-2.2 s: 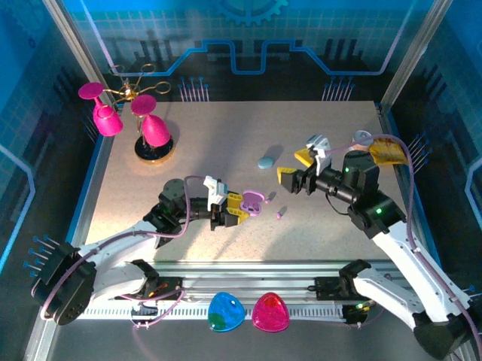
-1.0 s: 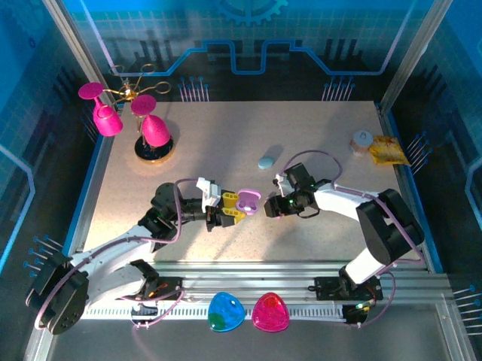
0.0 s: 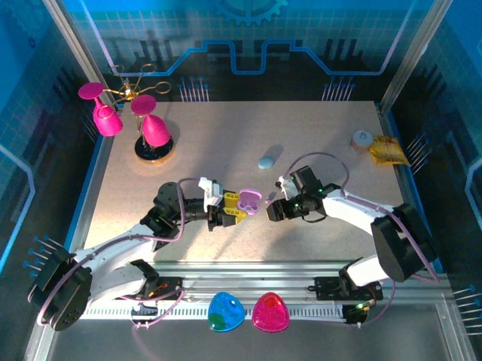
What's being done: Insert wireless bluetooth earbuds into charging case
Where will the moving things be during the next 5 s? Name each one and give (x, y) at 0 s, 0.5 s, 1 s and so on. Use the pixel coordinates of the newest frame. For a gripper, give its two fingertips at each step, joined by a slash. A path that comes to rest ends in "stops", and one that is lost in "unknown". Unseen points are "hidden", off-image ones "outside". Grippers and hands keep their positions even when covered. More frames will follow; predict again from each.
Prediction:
purple wireless earbud: hidden hidden hidden hidden hidden (279, 219) (279, 219) hidden hidden hidden (268, 227)
robot's right gripper: (271, 213)/(282, 211) (270, 216)/(280, 215) (275, 227)/(286, 225) (277, 218)/(289, 216) (278, 216)/(288, 215) (274, 213)/(285, 212) (268, 211)/(279, 210) (275, 219)/(286, 217) (279, 221)/(291, 220) (270, 225)/(281, 225) (269, 214)/(278, 213)

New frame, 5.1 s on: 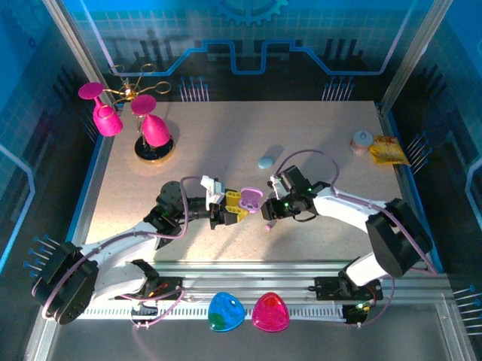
robot's right gripper: (266, 211)/(276, 210) (257, 213)/(266, 210) (264, 224)/(273, 222) (264, 222)/(273, 220) (259, 221)/(268, 219) (264, 233)/(272, 231) (265, 234)/(273, 232) (259, 229)/(267, 227) (261, 231)/(268, 230) (262, 234)/(268, 232) (263, 234)/(267, 233)

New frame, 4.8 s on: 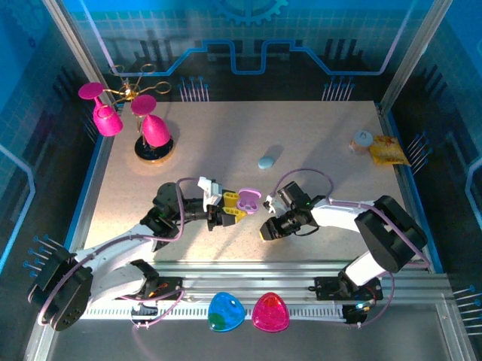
purple earbud charging case: (249, 202) (249, 202) (249, 202) (249, 202) (249, 202) (249, 196) (249, 190) (249, 185) stops
robot's left gripper: (245, 202)/(246, 212) (245, 202)/(246, 212) (245, 202)/(246, 211) (245, 202)/(246, 211) (245, 202)/(246, 211) (245, 202)/(245, 212) (246, 191)/(248, 200) (246, 185)/(250, 193) stops
robot's right gripper: (263, 234)/(267, 233) (266, 232)/(268, 232) (292, 209)/(293, 209) (313, 204)/(315, 204) (315, 200)/(316, 200) (311, 202)/(313, 202) (302, 188)/(303, 188) (267, 175)/(268, 175) (249, 176)/(250, 176) (247, 179)/(249, 179) (242, 180)/(249, 179)

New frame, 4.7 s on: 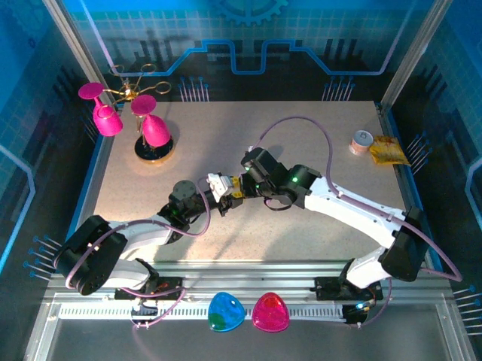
purple earbud charging case: (248, 184) (246, 181) (241, 182) (235, 183) (233, 184) (232, 185) stops
robot's left gripper: (245, 182)/(249, 190) (244, 180)/(248, 188) (236, 182)/(240, 190) (231, 183)/(235, 192) (230, 186)/(235, 194) (230, 186)/(234, 194) (228, 188)/(232, 196) stops
robot's right gripper: (246, 180)/(248, 180) (242, 178)/(254, 177) (280, 179)/(292, 181) (262, 194)/(273, 196) (258, 193)/(267, 194) (260, 185)/(269, 185) (259, 190)/(265, 189) (262, 193)/(265, 192) (264, 188)/(266, 188) (253, 174)/(255, 173) (242, 179)/(243, 178)

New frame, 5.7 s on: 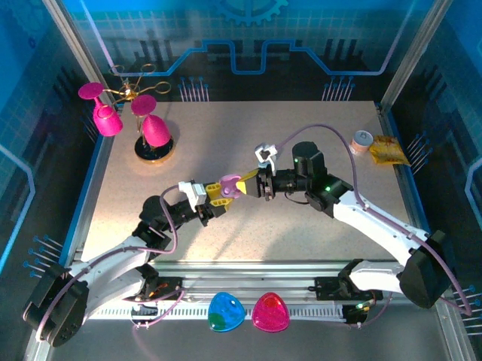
purple earbud charging case: (230, 187) (230, 187) (230, 187) (231, 189) (231, 190) (232, 191) (231, 189) (230, 188) (241, 186) (255, 192) (265, 204)
robot's left gripper: (228, 189)/(232, 197) (228, 189)/(232, 197) (228, 189)/(232, 198) (228, 189)/(232, 197) (229, 190)/(233, 199) (229, 190)/(233, 198) (228, 187)/(232, 196) (229, 186)/(233, 194) (223, 176)/(236, 203) (216, 179)/(231, 205) (218, 180)/(233, 205)
robot's right gripper: (239, 181)/(240, 179) (237, 185)/(238, 183) (237, 185)/(241, 181) (241, 180)/(250, 171) (235, 163)/(250, 157) (241, 180)/(255, 171) (238, 184)/(246, 186) (234, 182)/(235, 185) (241, 179)/(243, 181) (265, 194)/(269, 196) (267, 199)/(275, 202)

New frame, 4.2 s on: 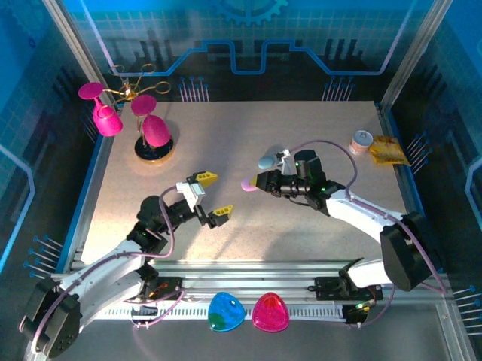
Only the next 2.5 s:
purple earbud charging case: (249, 185) (259, 197) (265, 204) stops
robot's left gripper: (219, 177)/(233, 205) (217, 180)/(232, 205) (217, 180)/(233, 205) (193, 170)/(217, 187) (159, 174)/(186, 178) (161, 166)/(186, 169)
robot's right gripper: (254, 180)/(257, 181) (269, 200)/(273, 201) (267, 200)/(277, 203) (280, 178)/(305, 180) (319, 175)/(345, 176) (317, 170)/(342, 170)

